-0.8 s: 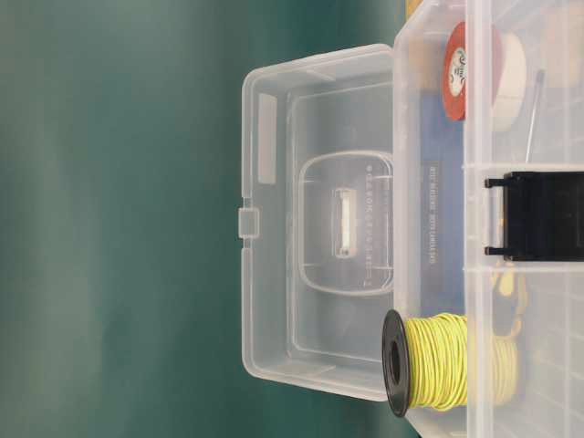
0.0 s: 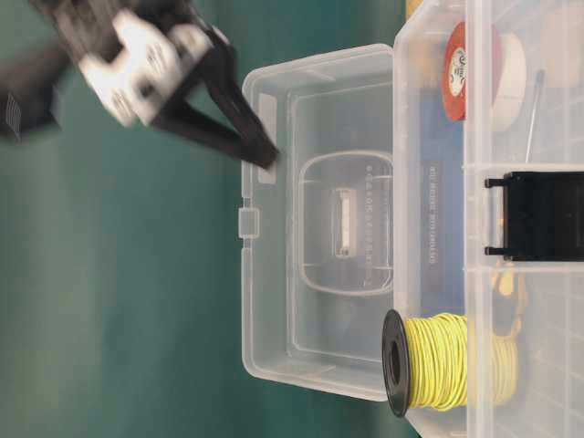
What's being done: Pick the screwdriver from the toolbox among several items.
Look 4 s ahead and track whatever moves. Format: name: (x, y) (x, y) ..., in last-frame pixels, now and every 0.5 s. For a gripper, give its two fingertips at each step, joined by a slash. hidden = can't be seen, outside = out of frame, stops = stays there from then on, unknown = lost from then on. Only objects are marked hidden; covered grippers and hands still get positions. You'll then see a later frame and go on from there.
yellow and black hand tool: (507, 283) (507, 283) (492, 281) (467, 277) (453, 296) (468, 311) (564, 297) hidden hidden
black robot gripper: (276, 155)/(269, 168) (432, 232)/(428, 255) (490, 260)/(487, 284) (486, 256)/(482, 275) (483, 270)/(477, 291) (480, 285)/(473, 308) outside outside (327, 177)/(319, 192)

